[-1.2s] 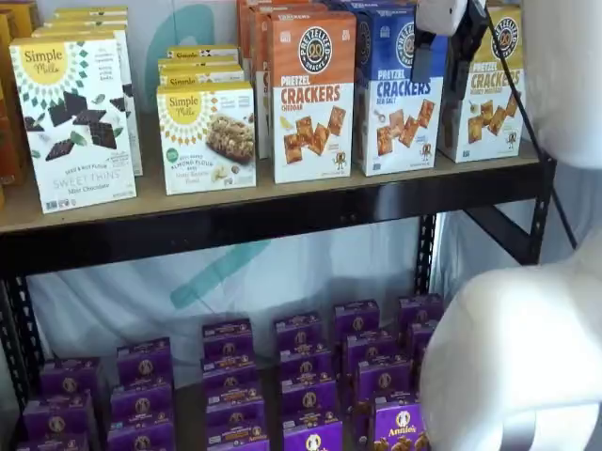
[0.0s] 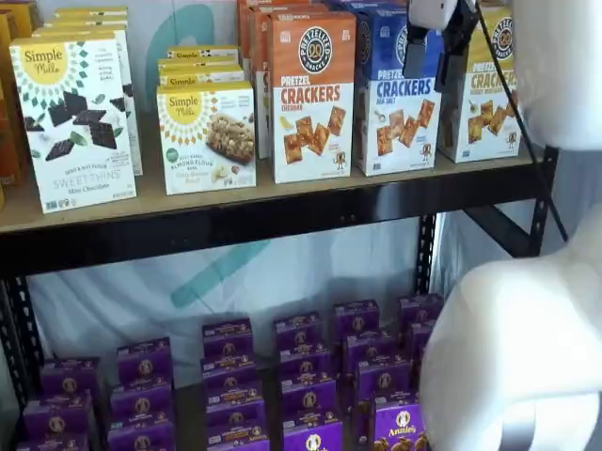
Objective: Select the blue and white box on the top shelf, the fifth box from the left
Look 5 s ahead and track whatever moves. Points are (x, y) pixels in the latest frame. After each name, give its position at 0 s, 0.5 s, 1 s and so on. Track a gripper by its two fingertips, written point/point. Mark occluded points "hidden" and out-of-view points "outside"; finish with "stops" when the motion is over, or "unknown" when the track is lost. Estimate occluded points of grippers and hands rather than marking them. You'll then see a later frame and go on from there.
gripper: (411, 76)/(445, 90) (401, 45)/(433, 63) (396, 21)/(423, 41) (399, 9)/(420, 28) (405, 6)/(419, 21) (404, 6)/(415, 19) (398, 8)/(408, 21) (393, 13)/(401, 24) (396, 23)/(406, 35) (401, 29)/(412, 42) (402, 32)/(413, 45)

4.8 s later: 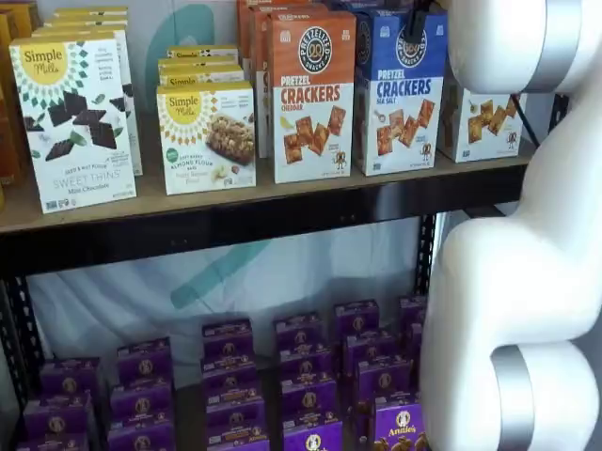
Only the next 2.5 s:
blue and white pretzel cracker box: (399, 91) (399, 91) (399, 91) (400, 92) (404, 87) (421, 93)
gripper: (403, 30)/(413, 43) (402, 36)/(412, 49) (400, 40)/(409, 51) (399, 42)/(408, 51) (404, 37)/(414, 45) (421, 37)/(432, 45)

